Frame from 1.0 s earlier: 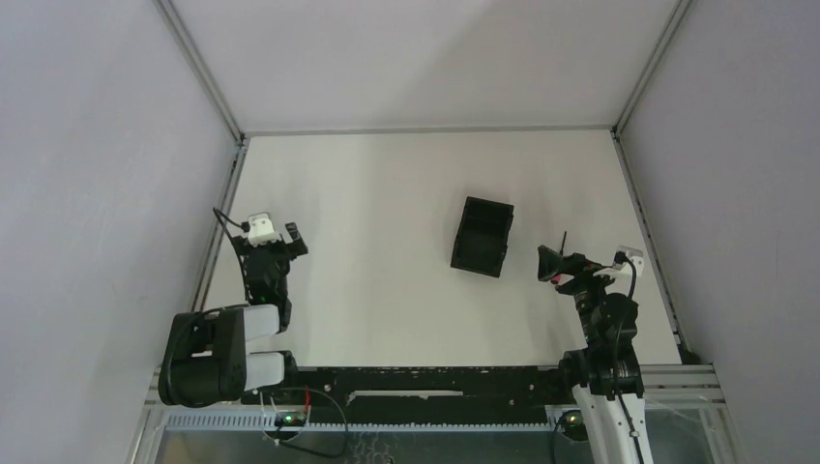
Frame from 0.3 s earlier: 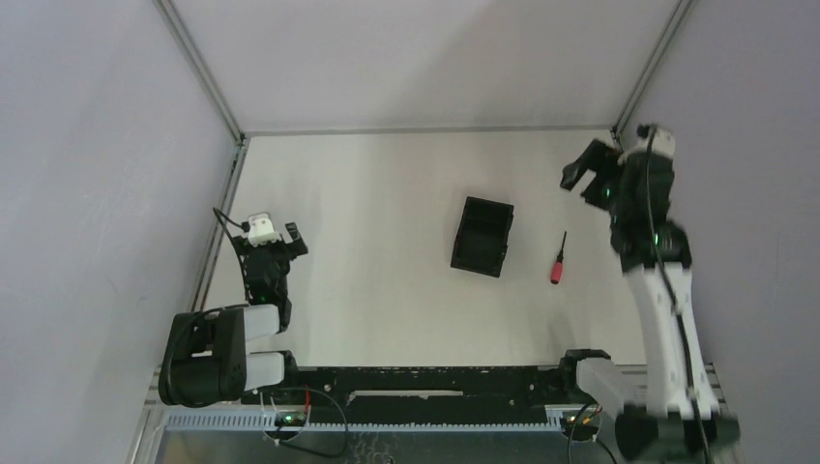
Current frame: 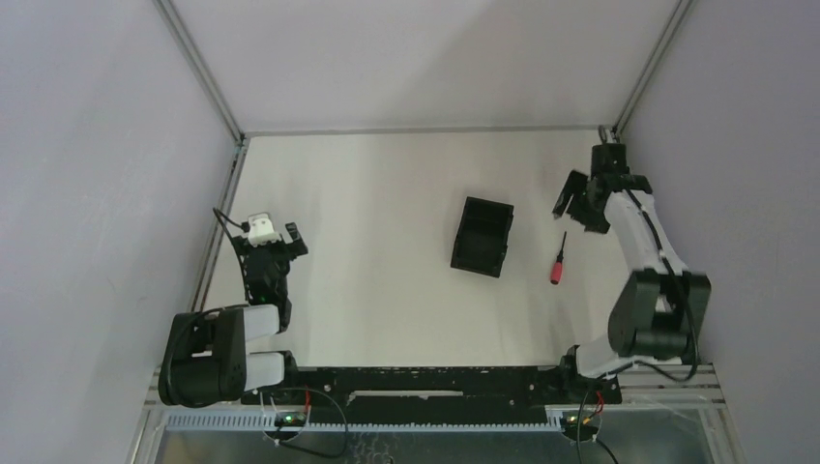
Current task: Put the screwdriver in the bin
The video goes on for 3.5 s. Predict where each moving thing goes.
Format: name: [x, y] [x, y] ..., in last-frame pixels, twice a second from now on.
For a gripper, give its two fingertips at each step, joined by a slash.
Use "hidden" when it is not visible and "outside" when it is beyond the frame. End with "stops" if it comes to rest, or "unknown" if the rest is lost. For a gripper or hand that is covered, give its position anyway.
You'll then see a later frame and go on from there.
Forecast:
red-handled screwdriver: [559, 259] [559, 259] [572, 227] [494, 206] [486, 233] [482, 242] stops
right gripper: [556, 215]/[588, 231] [556, 257]/[564, 259] [569, 224]/[578, 226] [490, 203]/[499, 202] [481, 231]/[490, 229] [477, 241]/[486, 237] [464, 224]/[499, 221] [515, 233]/[548, 236]

